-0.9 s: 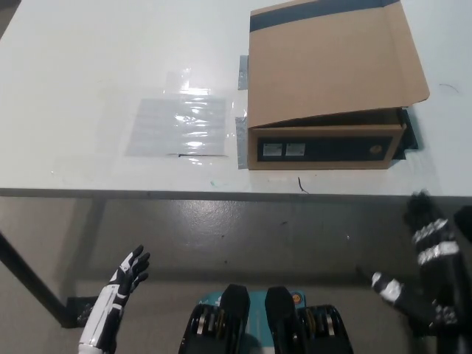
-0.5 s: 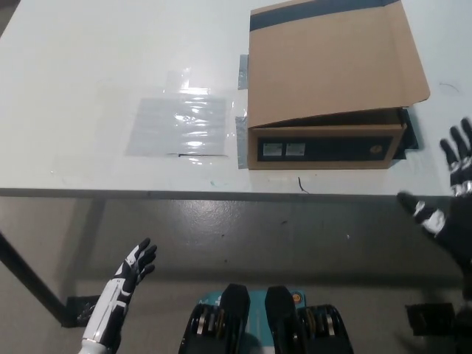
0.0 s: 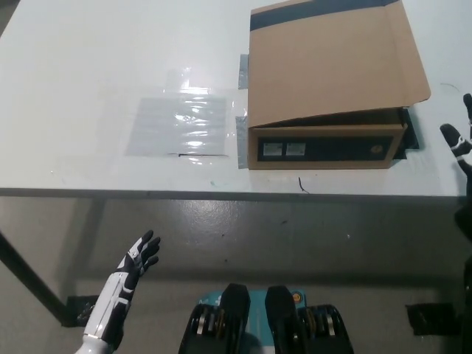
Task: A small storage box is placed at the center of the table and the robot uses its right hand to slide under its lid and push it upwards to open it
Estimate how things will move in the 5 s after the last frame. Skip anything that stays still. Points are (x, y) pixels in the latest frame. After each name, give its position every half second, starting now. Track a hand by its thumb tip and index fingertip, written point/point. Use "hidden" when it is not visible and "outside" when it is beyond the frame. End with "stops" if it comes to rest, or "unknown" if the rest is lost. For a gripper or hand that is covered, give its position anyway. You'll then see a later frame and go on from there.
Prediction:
brown cardboard box lid: (333, 60) (333, 60) (333, 60) (333, 60) (333, 60) (333, 60) (332, 57) (331, 53) (327, 45) (307, 35) (250, 35)
left robot hand: (151, 231)/(159, 239) (153, 233)/(161, 241) (155, 235)/(163, 243) (155, 236)/(163, 244) (156, 237)/(164, 245) (157, 237)/(165, 246) stops
right robot hand: (443, 127)/(468, 95) (436, 106)/(456, 85) (428, 93)/(443, 79) (429, 91)/(436, 81) (428, 90)/(429, 89) (428, 89)/(419, 90) (425, 82)/(407, 89) (422, 71)/(397, 82) (388, 48)/(369, 68) (344, 25)/(334, 44) (255, 27)/(283, 8)

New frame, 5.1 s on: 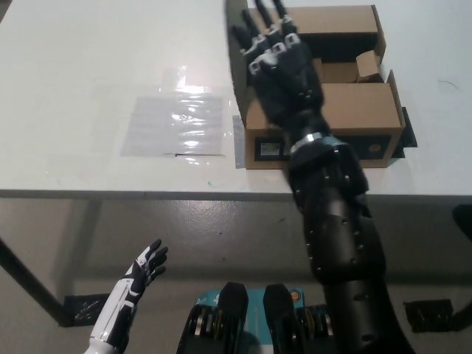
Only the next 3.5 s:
brown cardboard box lid: (237, 35) (178, 38) (163, 53) stops
left robot hand: (159, 240)/(167, 248) (163, 235)/(170, 243) (164, 235)/(171, 243) (164, 235)/(171, 243) (164, 236)/(170, 245) (163, 234)/(170, 243) (162, 228)/(169, 236) (162, 224)/(169, 232)
right robot hand: (235, 29)/(271, 0) (182, 73)/(218, 32) (188, 79)/(223, 39) (257, 19)/(286, 8) outside outside (407, 274)/(456, 194) (367, 298)/(411, 227)

